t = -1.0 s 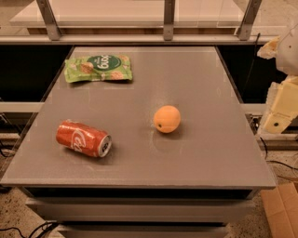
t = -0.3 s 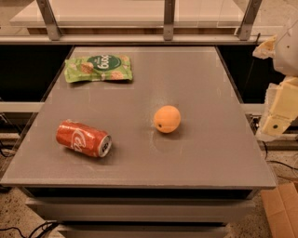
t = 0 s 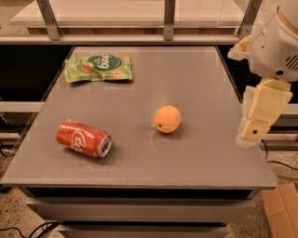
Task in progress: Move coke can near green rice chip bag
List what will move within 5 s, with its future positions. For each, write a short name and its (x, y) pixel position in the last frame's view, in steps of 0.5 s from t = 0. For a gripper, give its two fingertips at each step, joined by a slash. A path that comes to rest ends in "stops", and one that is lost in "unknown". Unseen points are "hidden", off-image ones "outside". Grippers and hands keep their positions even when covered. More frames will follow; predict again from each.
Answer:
red coke can: (84, 139) (84, 139) (84, 139) (84, 139) (84, 139) (84, 139) (84, 139) (84, 139) (85, 139) (84, 129) (83, 119)
robot gripper: (245, 144)/(229, 56) (207, 150)/(190, 55) (184, 148)/(169, 54) (146, 151)/(133, 65) (108, 155)/(97, 76) (88, 164)/(90, 93) (73, 172)/(84, 107) (73, 169)/(83, 117) (78, 156)/(84, 125) (78, 145)/(84, 116) (78, 135)/(83, 106)

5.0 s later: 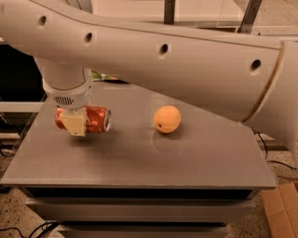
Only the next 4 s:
red coke can: (83, 119) (80, 111) (76, 97) (82, 86) (89, 82) (97, 82) (102, 81) stops
robot gripper: (78, 135)/(83, 106) (75, 127)/(80, 99) (72, 112)/(77, 85) (77, 99)/(83, 75) (83, 95)/(91, 71) (91, 93)/(100, 71) (95, 93)/(105, 70) (97, 92)/(107, 69) (93, 99)/(112, 64)

